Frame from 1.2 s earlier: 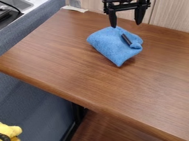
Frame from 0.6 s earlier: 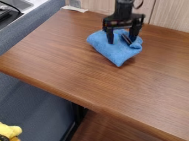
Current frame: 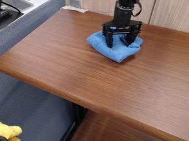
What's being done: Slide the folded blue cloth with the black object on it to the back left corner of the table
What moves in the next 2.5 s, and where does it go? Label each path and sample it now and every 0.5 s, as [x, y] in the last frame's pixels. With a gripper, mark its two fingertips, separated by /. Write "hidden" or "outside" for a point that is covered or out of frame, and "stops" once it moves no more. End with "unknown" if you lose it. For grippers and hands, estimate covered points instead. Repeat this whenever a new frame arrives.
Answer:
folded blue cloth: [115, 43] [107, 34] [89, 30] [71, 29] [68, 30] [68, 30]
black marker: [125, 41] [116, 31] [97, 26] [78, 23] [75, 24] [76, 22]
black robot gripper: [110, 48]/[128, 45] [104, 38]/[120, 34] [86, 34]/[101, 28] [69, 33]/[82, 26] [66, 34]/[80, 27] [69, 29]/[82, 22]

